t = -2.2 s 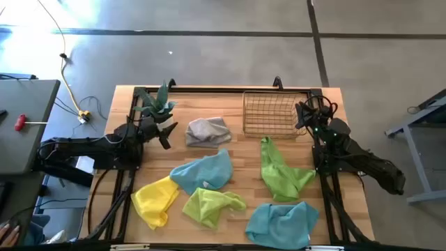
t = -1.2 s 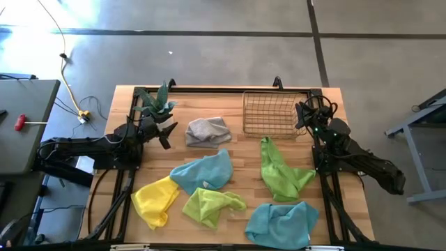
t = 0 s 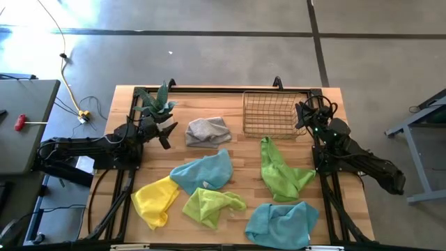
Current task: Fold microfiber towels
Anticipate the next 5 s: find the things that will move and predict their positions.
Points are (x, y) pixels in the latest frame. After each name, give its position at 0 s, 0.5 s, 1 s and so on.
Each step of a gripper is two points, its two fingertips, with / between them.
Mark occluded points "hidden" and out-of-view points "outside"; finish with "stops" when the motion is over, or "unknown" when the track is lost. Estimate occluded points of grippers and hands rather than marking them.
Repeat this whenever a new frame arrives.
small blue microfiber towel: (203, 172) (203, 172) (203, 172) (203, 172) (203, 172) (203, 172) (203, 172) (203, 172) (203, 172) (199, 170) (194, 167)
robot's left gripper: (173, 115)/(178, 122) (173, 115)/(178, 122) (173, 115)/(178, 122) (173, 115)/(178, 122) (173, 115)/(178, 122) (177, 121)/(180, 128) (177, 123)/(177, 132) (186, 121)/(186, 131) (207, 153)/(205, 163) (209, 170)/(209, 179) (193, 161)/(195, 169)

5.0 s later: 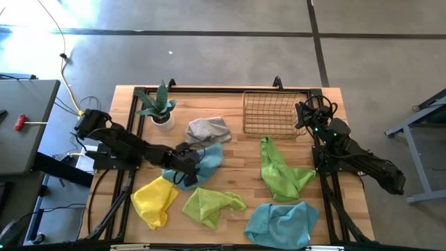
small blue microfiber towel: (194, 167) (171, 161) (162, 158) stops
light green microfiber towel: (211, 206) (211, 206) (211, 206) (211, 206) (211, 206) (205, 203) (186, 195) (172, 189) stops
yellow microfiber towel: (154, 201) (153, 201) (152, 201) (152, 201) (152, 201) (151, 201) (147, 202) stops
robot's left gripper: (193, 161)/(195, 169) (162, 151)/(167, 158) (175, 146)/(180, 154) (210, 184)/(209, 194) (216, 193)/(214, 203) (201, 190)/(201, 199) (169, 181)/(172, 189) (167, 174)/(170, 183) (190, 157)/(194, 166) (196, 134)/(201, 141) (197, 122)/(202, 129)

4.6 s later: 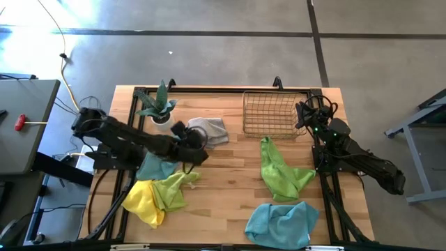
gray microfiber towel: (206, 132) (205, 130) (197, 116) stops
green microfiber towel: (283, 174) (283, 174) (283, 174) (283, 174) (283, 175) (284, 176) (290, 177) (298, 178) stops
large blue microfiber towel: (282, 225) (282, 225) (282, 225) (282, 225) (282, 225) (282, 225) (283, 225) (284, 226) (284, 226) (299, 227) (305, 227)
robot's left gripper: (197, 130)/(202, 137) (194, 120)/(199, 126) (186, 109)/(191, 115) (203, 105)/(208, 112) (217, 131)/(220, 139) (212, 150)/(214, 158) (207, 160)/(209, 169) (207, 160)/(209, 169) (204, 166)/(205, 175) (200, 170)/(201, 179) (191, 170)/(191, 179)
robot's right gripper: (296, 104)/(300, 102) (292, 111)/(292, 107) (294, 129)/(292, 123) (285, 122)/(284, 117) (260, 161)/(260, 156) (266, 188)/(269, 183) (294, 197)/(299, 192) (277, 195)/(280, 190) (262, 224)/(264, 218) (298, 231)/(302, 226) (291, 213)/(295, 208)

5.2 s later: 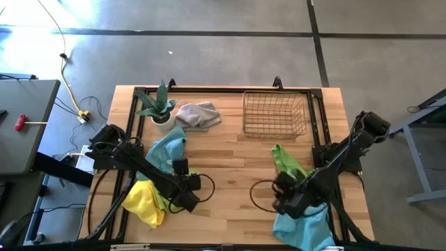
light green microfiber towel: (172, 189) (172, 189) (172, 189) (172, 188) (173, 188) (173, 188) (174, 188) (181, 189) (213, 177) (220, 162) (229, 150)
robot's left gripper: (186, 174)/(187, 184) (173, 180)/(175, 189) (168, 180)/(170, 190) (168, 180)/(170, 189) (167, 183)/(171, 192) (168, 182)/(171, 191) (169, 182)/(172, 191) (172, 179)/(176, 188) (193, 166)/(198, 176) (204, 148)/(212, 155) (207, 154)/(212, 162)
robot's right gripper: (271, 191)/(275, 185) (229, 172)/(230, 165) (203, 174)/(202, 167) (200, 176)/(198, 169) (200, 179)/(198, 172) (199, 178)/(198, 175) (200, 177)/(200, 176) (208, 174)/(208, 174) (219, 160)/(219, 160) (221, 144)/(221, 144) (226, 138)/(226, 138)

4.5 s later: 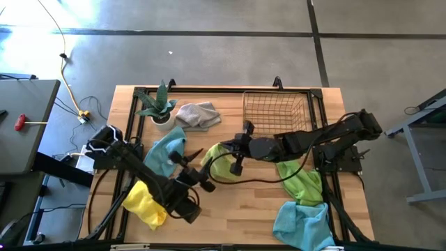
light green microfiber towel: (220, 162) (229, 150) (237, 138) (240, 138) (240, 145) (240, 151) (240, 152) (240, 153) (237, 153) stops
robot's left gripper: (204, 148)/(212, 155) (207, 154)/(212, 162) (220, 171)/(220, 181) (237, 148)/(242, 157) (238, 145)/(244, 153) (228, 141)/(235, 147) (237, 143)/(243, 151) (229, 137)/(236, 143) (217, 137)/(224, 143) (214, 146)/(219, 153) (217, 157)/(221, 165)
robot's right gripper: (221, 144)/(221, 144) (226, 138)/(226, 138) (243, 114)/(243, 114) (247, 135)/(247, 135) (246, 143)/(246, 143) (246, 143)/(246, 143) (244, 142)/(244, 142) (246, 142)/(246, 142) (246, 142)/(246, 142) (246, 142)/(246, 142) (246, 135)/(246, 135)

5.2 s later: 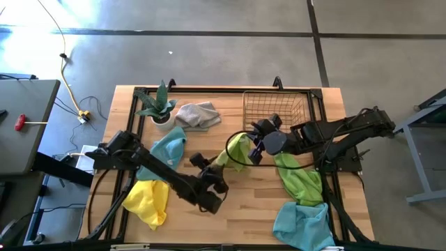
light green microfiber towel: (235, 152) (235, 152) (236, 152) (235, 151) (234, 151) (233, 153) (231, 164) (223, 187) (215, 175) stops
robot's left gripper: (218, 156)/(223, 163) (222, 157)/(229, 163) (225, 149)/(233, 154) (226, 146)/(232, 150) (215, 144)/(218, 147) (212, 149)/(213, 150) (212, 170)/(212, 170) (203, 191)/(203, 191) (191, 166)/(191, 166) (188, 160)/(188, 160) (186, 153)/(186, 153)
robot's right gripper: (246, 134)/(246, 134) (245, 134)/(245, 134) (244, 133)/(244, 133) (246, 133)/(246, 133) (245, 135)/(245, 135) (246, 136)/(246, 136) (249, 153)/(249, 153) (249, 179)/(249, 179) (247, 163)/(247, 163) (244, 152)/(244, 152) (243, 156)/(243, 156)

